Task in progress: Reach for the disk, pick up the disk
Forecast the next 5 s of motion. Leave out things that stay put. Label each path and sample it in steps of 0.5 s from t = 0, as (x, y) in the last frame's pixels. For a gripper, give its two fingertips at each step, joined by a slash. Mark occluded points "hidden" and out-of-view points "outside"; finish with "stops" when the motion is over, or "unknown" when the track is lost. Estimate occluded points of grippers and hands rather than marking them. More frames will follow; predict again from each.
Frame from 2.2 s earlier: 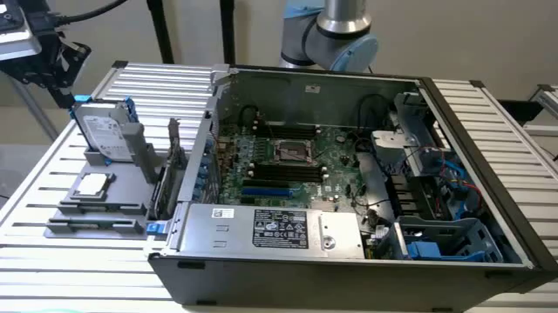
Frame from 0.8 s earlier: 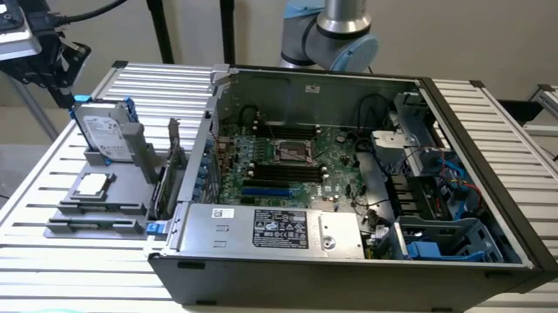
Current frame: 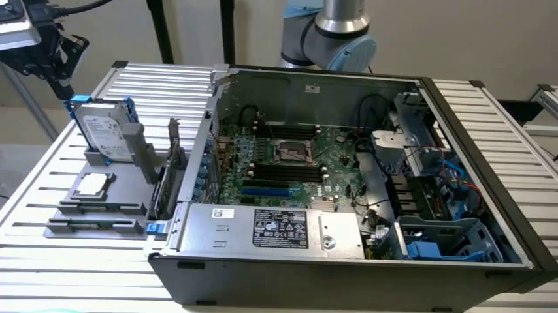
black two-finger gripper: (65, 99)/(70, 97) (66, 93)/(70, 91) (66, 86)/(70, 84) (66, 81)/(71, 79) stops

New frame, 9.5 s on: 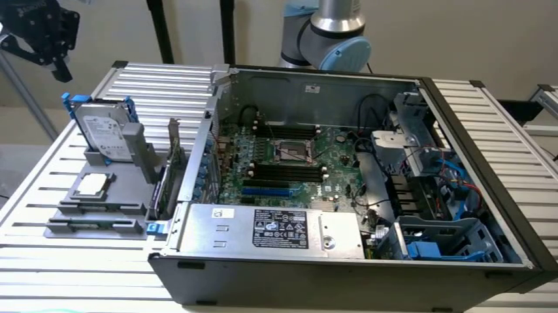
black two-finger gripper: (64, 82)/(69, 80) (64, 82)/(68, 80) (64, 82)/(68, 80) (64, 83)/(68, 80) (65, 83)/(70, 80) (67, 83)/(71, 80) (67, 86)/(74, 79) (66, 90)/(77, 79) (65, 94)/(80, 78) (65, 99)/(83, 79) (67, 103)/(85, 83)

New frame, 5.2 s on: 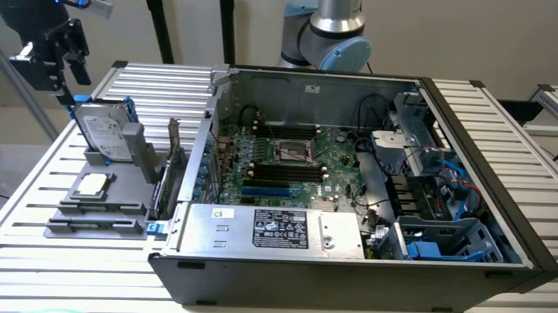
black two-finger gripper: (68, 104)/(85, 84) (70, 109)/(88, 89) (73, 113)/(90, 93) (75, 117)/(92, 97) (78, 121)/(94, 101) (80, 124)/(96, 104) (81, 125)/(97, 106) (81, 125)/(96, 107) (82, 125)/(96, 108) (83, 125)/(94, 111) (84, 124)/(93, 113)

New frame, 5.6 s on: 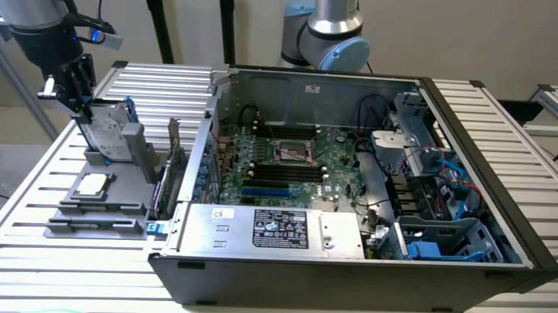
hard disk in blue caddy: (107, 130) (108, 130) (108, 130) (108, 130) (108, 130) (108, 130) (108, 130) (108, 130) (108, 130) (106, 125) (104, 119)
black two-finger gripper: (85, 123)/(91, 116) (85, 123)/(90, 116) (85, 123)/(90, 116) (85, 123)/(90, 116) (85, 123)/(90, 116) (85, 123)/(90, 116) (85, 123)/(90, 116) (85, 123)/(90, 116) (85, 123)/(90, 116) (82, 119)/(88, 112) (79, 112)/(84, 105)

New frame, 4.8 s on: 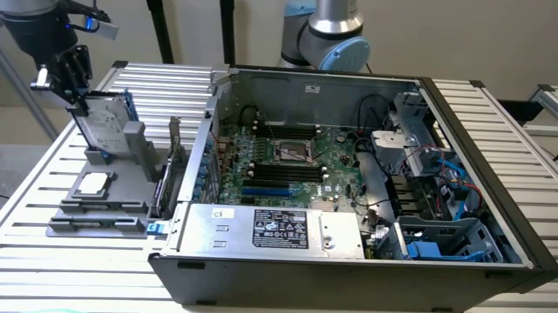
hard disk in blue caddy: (106, 123) (102, 113) (99, 103) (98, 94) (97, 84) (97, 75) (96, 65) (108, 58) (120, 51) (132, 44) (145, 37)
black two-finger gripper: (81, 116)/(86, 110) (75, 106)/(81, 99) (70, 95)/(75, 88) (68, 84)/(73, 77) (66, 73)/(72, 67) (65, 62)/(70, 56) (63, 51)/(69, 45) (75, 44)/(81, 38) (87, 37)/(93, 31) (100, 29)/(105, 23) (113, 21)/(118, 15)

